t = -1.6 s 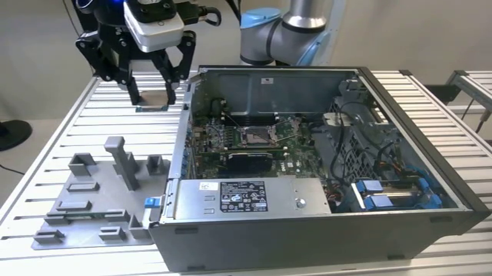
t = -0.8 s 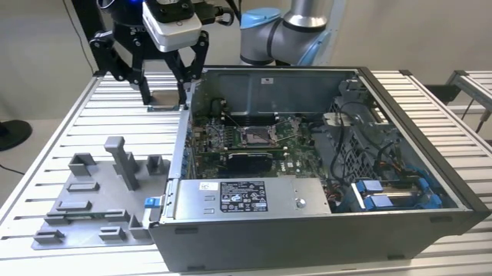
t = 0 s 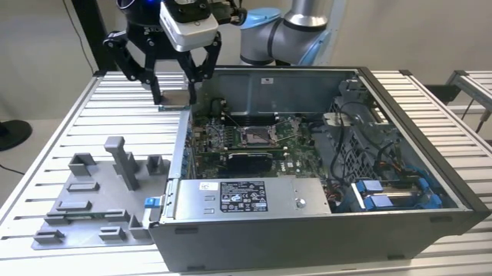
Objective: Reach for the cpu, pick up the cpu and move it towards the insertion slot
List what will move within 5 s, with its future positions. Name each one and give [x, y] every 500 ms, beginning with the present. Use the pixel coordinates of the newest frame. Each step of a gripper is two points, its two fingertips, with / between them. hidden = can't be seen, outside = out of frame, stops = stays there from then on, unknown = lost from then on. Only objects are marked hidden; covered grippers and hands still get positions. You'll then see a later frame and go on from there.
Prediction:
square silver cpu: [175, 99] [183, 99] [191, 99] [199, 98] [207, 98] [223, 98] [239, 98] [253, 97] [264, 97] [276, 97] [287, 97]
black two-finger gripper: [158, 102]/[193, 101] [166, 102]/[201, 101] [174, 102]/[209, 101] [182, 102]/[217, 101] [190, 102]/[224, 101] [206, 102]/[240, 101] [223, 101]/[257, 101] [236, 101]/[270, 100] [248, 100]/[281, 100] [259, 100]/[292, 99] [270, 100]/[303, 99]

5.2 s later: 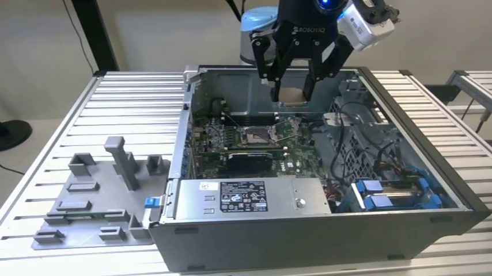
square silver cpu: [291, 97] [295, 96] [296, 96] [296, 96] [292, 94] [289, 93] [287, 91] [285, 90] stops
black two-finger gripper: [274, 100]/[307, 99] [278, 100]/[311, 99] [279, 100]/[312, 99] [279, 100]/[312, 99] [276, 98]/[308, 97] [273, 96]/[305, 96] [271, 94]/[302, 94] [269, 93]/[300, 92] [267, 92]/[298, 92] stops

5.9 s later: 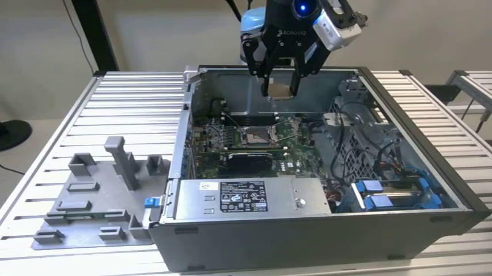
square silver cpu: [280, 91] [279, 92] [279, 94] [277, 96] [277, 96] [277, 97] [277, 96] [276, 96] [275, 94] [273, 90] [270, 87]
black two-finger gripper: [264, 94]/[294, 94] [264, 95]/[294, 95] [264, 97]/[293, 97] [264, 99]/[291, 98] [263, 100]/[291, 99] [263, 100]/[291, 99] [263, 99]/[290, 99] [262, 99]/[290, 98] [261, 97]/[289, 96] [259, 94]/[285, 93] [257, 90]/[282, 89]

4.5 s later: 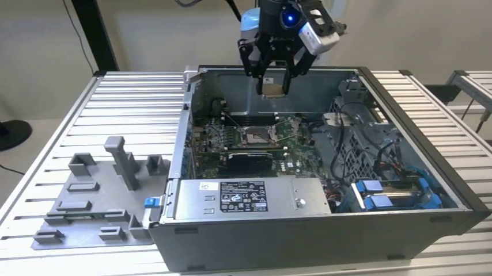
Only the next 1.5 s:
square silver cpu: [273, 90] [270, 87] [268, 83] [265, 78]
black two-finger gripper: [259, 94]/[285, 93] [257, 90]/[282, 89] [255, 86]/[279, 85] [253, 81]/[277, 81]

